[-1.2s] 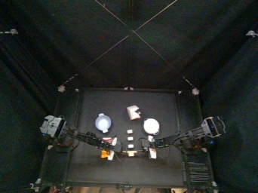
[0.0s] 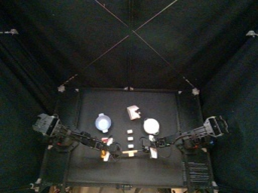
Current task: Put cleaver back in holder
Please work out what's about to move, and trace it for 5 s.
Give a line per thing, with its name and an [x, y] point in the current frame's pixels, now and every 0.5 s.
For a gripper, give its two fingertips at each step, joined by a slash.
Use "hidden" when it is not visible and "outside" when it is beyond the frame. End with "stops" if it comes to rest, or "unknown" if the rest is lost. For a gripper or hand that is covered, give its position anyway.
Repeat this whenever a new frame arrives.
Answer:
toy cleaver: [133, 152] [132, 144] [133, 133] [137, 121] [139, 118] [139, 119] [139, 120] [139, 120] [139, 120] [138, 119] [137, 117]
robot's left gripper: [122, 150]/[119, 158] [122, 143]/[121, 151] [122, 123]/[123, 131] [120, 106]/[123, 113] [126, 104]/[128, 108] [128, 106]/[129, 107] [129, 107]/[130, 109] [129, 109]/[130, 110] [131, 110]/[132, 112] stops
robot's right gripper: [142, 151]/[141, 149] [140, 147]/[140, 145] [140, 131]/[141, 130] [145, 122]/[146, 121] [143, 121]/[145, 121] [143, 123]/[144, 123] [142, 124]/[144, 123] [141, 124]/[143, 123] [141, 124]/[142, 123] [141, 123]/[142, 122] [138, 122]/[139, 121]

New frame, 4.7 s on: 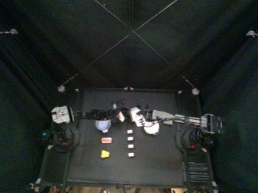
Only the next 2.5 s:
robot's right gripper: [140, 123]/[142, 122] [137, 120]/[138, 120] [137, 118]/[138, 118] [133, 117]/[139, 115] [132, 116]/[139, 113] [132, 118]/[139, 114]

